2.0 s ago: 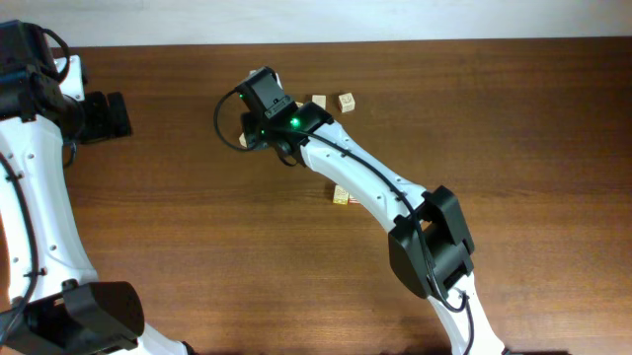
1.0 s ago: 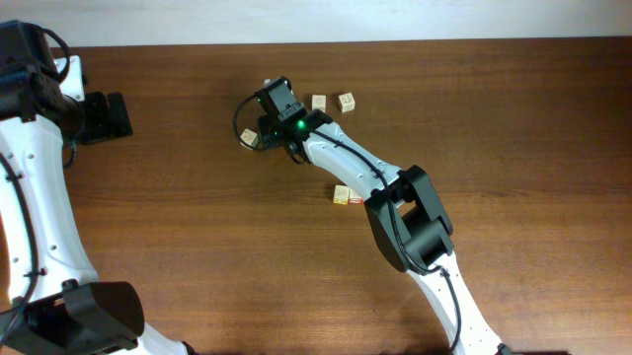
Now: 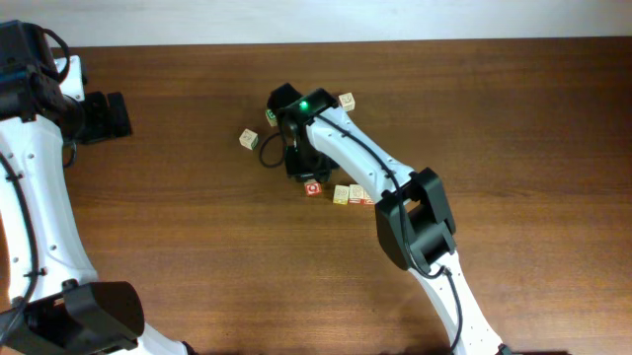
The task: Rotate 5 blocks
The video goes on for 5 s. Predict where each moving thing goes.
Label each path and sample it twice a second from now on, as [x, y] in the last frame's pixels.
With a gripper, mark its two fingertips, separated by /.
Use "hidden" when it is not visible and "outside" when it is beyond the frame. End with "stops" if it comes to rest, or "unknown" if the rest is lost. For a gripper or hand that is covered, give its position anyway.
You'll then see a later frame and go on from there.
red letter wooden block: [312, 187] [327, 188] [327, 195] [327, 195] [327, 195] [327, 195] [327, 195] [328, 196] [329, 196] hidden hidden
robot's left gripper: [68, 138]/[126, 125] [68, 138]/[126, 124] [68, 138]/[126, 125] [68, 138]/[126, 124] [68, 138]/[126, 124] [68, 138]/[126, 124] [117, 120]/[164, 104] [134, 119]/[181, 105] [132, 119]/[180, 105] [131, 119]/[179, 105] [126, 121]/[175, 107]
robot's right gripper: [308, 180]/[317, 178] [322, 181]/[331, 180] [318, 186]/[333, 185] [310, 148]/[321, 146] [371, 189]/[384, 187] [314, 178]/[321, 178] [307, 178]/[313, 176] [300, 188]/[305, 187] [315, 186]/[317, 186] [315, 175]/[319, 174] [341, 225]/[347, 224]

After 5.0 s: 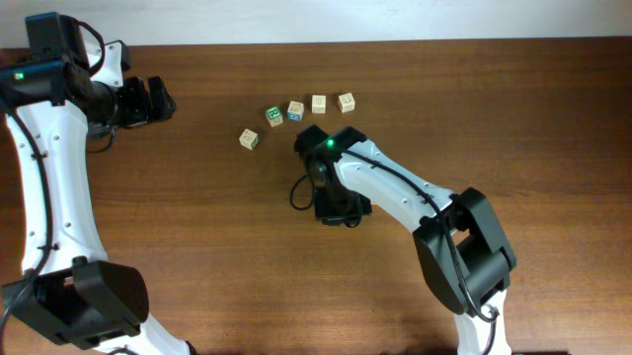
red letter wooden block: hidden hidden hidden hidden [324, 195] [301, 194] [284, 192] stops
yellow-sided wooden block: hidden hidden hidden hidden [339, 194] [316, 194] [299, 192] stops
red-sided wooden block: hidden hidden hidden hidden [353, 194] [330, 195] [313, 194] stops
red picture wooden block: [372, 195] [373, 196] [373, 196] [372, 196] [368, 195] [343, 197] [328, 197] stops
pale wooden block: hidden hidden hidden hidden [381, 195] [358, 197] [342, 199] stops
robot's left gripper: [126, 121]/[175, 107] [126, 122]/[175, 108] [125, 122]/[174, 108] [141, 129]/[188, 117] [173, 128]/[220, 122] [172, 128]/[219, 122] [172, 126]/[219, 120] [227, 159]/[227, 159] [256, 182]/[256, 182] [258, 181]/[258, 181] [274, 189]/[274, 189]
robot's right gripper: [341, 225]/[347, 224] [339, 212]/[344, 212] [343, 206]/[349, 206] [386, 152]/[394, 153] [414, 198]/[420, 199] [369, 201]/[375, 201] [360, 195]/[367, 196] [370, 169]/[370, 169] [361, 199]/[361, 199] [359, 204]/[359, 204] [353, 200]/[354, 200]

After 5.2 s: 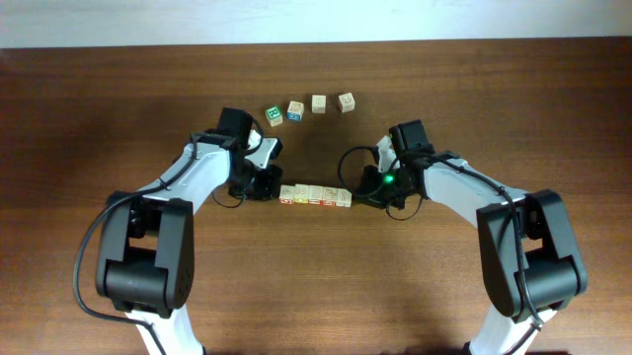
robot's left gripper: [276, 193]/[276, 193] [280, 200]/[280, 200] [265, 199]/[265, 199] [190, 149]/[200, 147] [187, 150]/[198, 147] [187, 150]/[198, 147] [194, 158]/[199, 156] [247, 185]/[247, 185] [272, 197]/[272, 197] [284, 192]/[284, 192] [278, 194]/[278, 194]
robot's right gripper: [353, 198]/[354, 198] [357, 196]/[357, 196] [364, 185]/[364, 185] [302, 198]/[302, 198] [295, 211]/[296, 211] [295, 212]/[295, 212] [310, 155]/[310, 155] [374, 190]/[374, 190] [367, 196]/[368, 196] [362, 198]/[362, 198] [380, 194]/[380, 194]

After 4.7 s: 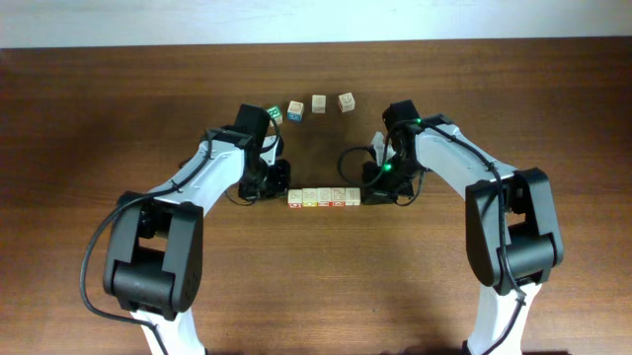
red letter wooden block: [295, 198] [295, 198] [295, 198] [295, 198] [295, 198] [295, 198] [295, 198] [292, 198] [288, 198] [276, 198] [267, 196]
yellow-sided wooden block: [310, 197] [310, 197] [310, 197] [310, 197] [310, 197] [310, 197] [309, 197] [307, 197] [302, 197] [289, 194] [280, 193]
red-sided wooden block: [324, 197] [324, 197] [324, 197] [324, 197] [324, 197] [324, 197] [323, 197] [321, 197] [316, 195] [303, 191] [294, 191]
red picture wooden block: [339, 197] [339, 197] [339, 197] [339, 197] [339, 197] [339, 197] [338, 197] [335, 197] [330, 195] [317, 188] [308, 189]
pale wooden block: [353, 196] [353, 196] [353, 196] [353, 196] [353, 196] [353, 196] [352, 196] [350, 196] [345, 194] [331, 185] [323, 187]
robot's left gripper: [281, 192]/[281, 192] [275, 195]/[275, 195] [273, 186]/[273, 186] [279, 195]/[279, 195] [283, 193]/[283, 193] [283, 195]/[283, 195] [284, 195]/[284, 195] [281, 195]/[281, 195] [278, 194]/[278, 194] [266, 196]/[266, 196] [263, 196]/[263, 196]
robot's right gripper: [364, 202]/[365, 202] [412, 173]/[413, 173] [382, 188]/[383, 188] [371, 194]/[371, 194] [371, 193]/[371, 193] [371, 193]/[371, 193] [364, 196]/[364, 196] [358, 197]/[358, 197] [354, 197]/[354, 197] [334, 185]/[334, 185] [332, 183]/[332, 183]

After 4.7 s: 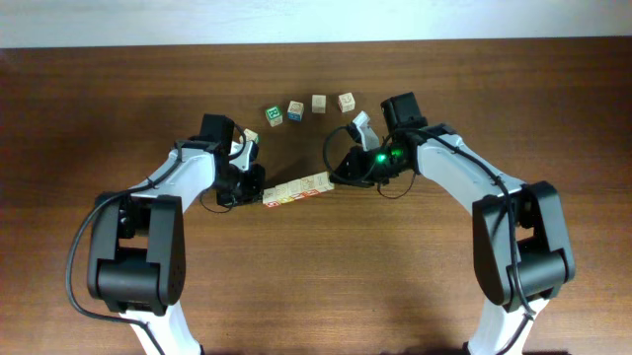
red letter wooden block: [271, 198] [264, 195] [258, 191] [259, 194] [262, 198] [264, 201] [265, 201] [268, 201] [267, 201] stops
red picture wooden block: [311, 185] [306, 191] [301, 196] [302, 198] [305, 199] [307, 200] [309, 200] [311, 200] [310, 200] [308, 199] [305, 199]
pale wooden block: [326, 181] [321, 190] [316, 198] [317, 200] [320, 200] [322, 200] [324, 200] [326, 200] [325, 200] [323, 198] [320, 198]
robot's left gripper: [264, 196]/[264, 196] [263, 196]/[263, 196] [248, 187]/[248, 187] [249, 190]/[249, 190] [241, 196]/[241, 196] [250, 197]/[250, 197] [253, 199]/[253, 199] [256, 198]/[256, 198] [256, 198]/[256, 198] [254, 198]/[254, 198] [250, 198]/[250, 198]
robot's right gripper: [330, 181]/[330, 181] [336, 192]/[336, 192] [324, 201]/[325, 201] [328, 200]/[328, 200] [343, 201]/[343, 201] [342, 198]/[342, 198] [342, 198]/[342, 198] [342, 203]/[342, 203] [334, 204]/[335, 204] [332, 201]/[332, 202] [328, 201]/[328, 201]

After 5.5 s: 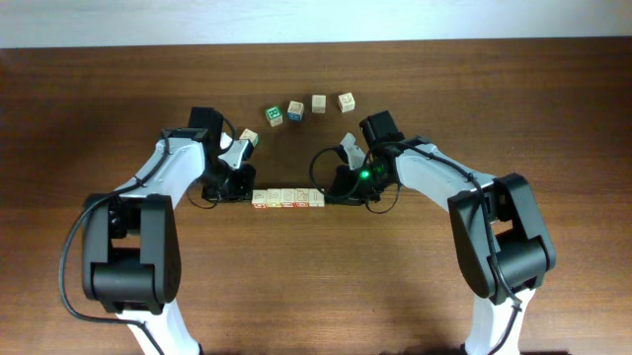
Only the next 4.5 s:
yellow-sided wooden block: [274, 198] [271, 196] [262, 195] [258, 199] [261, 197] stops
red-sided wooden block: [288, 198] [284, 194] [273, 191] [260, 192] stops
red picture wooden block: [302, 198] [299, 193] [284, 187] [263, 185] stops
pale wooden block: [317, 197] [312, 191] [295, 182] [267, 178] [264, 176] [264, 175] [264, 175] hidden hidden hidden
robot's left gripper: [250, 197]/[250, 197] [250, 197]/[250, 197] [242, 197]/[242, 197] [250, 199]/[250, 199] [251, 202]/[251, 202] [244, 184]/[244, 184] [220, 183]/[220, 183] stops
robot's right gripper: [325, 201]/[326, 201] [323, 196]/[323, 196] [302, 185]/[302, 185] [274, 183]/[274, 183] [268, 178]/[268, 178] [262, 178]/[262, 178] [256, 178]/[263, 176] [254, 176]/[262, 174] stops

